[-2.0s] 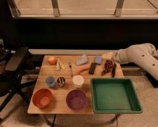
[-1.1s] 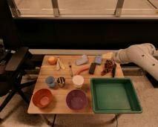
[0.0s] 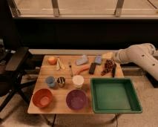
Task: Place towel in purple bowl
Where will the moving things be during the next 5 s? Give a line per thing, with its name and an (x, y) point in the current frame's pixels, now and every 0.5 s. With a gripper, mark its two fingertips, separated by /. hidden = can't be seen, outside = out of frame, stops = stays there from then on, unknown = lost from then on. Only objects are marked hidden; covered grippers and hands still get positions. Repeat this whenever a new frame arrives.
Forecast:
robot's right gripper: (104, 58)/(119, 63) (103, 58)/(118, 62) (93, 56)/(107, 59) (87, 59)/(100, 62) (86, 58)/(99, 61) (81, 54)/(92, 56) (78, 53)/(90, 56) (76, 55)/(87, 57) (76, 57)/(87, 58) (78, 59)/(90, 61) (79, 58)/(90, 61)

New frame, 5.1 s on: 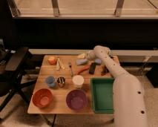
gray-blue towel: (82, 61) (81, 61) (80, 61) (79, 61) (78, 60) (77, 58) (77, 58) (74, 65) (71, 72) (70, 76) (70, 83)
robot's right gripper: (79, 58)/(90, 61) (79, 59)/(88, 61) (81, 61)/(85, 61) (84, 61)/(85, 61) (84, 55)/(85, 56) (83, 56)/(84, 57) (83, 56)/(83, 57) (80, 62)/(81, 62) (77, 72)/(78, 72) (77, 74)/(78, 74) (77, 75)/(77, 75)

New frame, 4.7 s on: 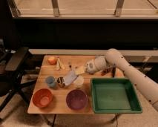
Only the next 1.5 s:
gray-blue towel: (70, 78) (70, 87) (71, 96) (74, 101)
robot's right gripper: (77, 74)/(78, 74) (77, 79)/(77, 79) (76, 91)/(77, 91) (79, 98)/(83, 94)

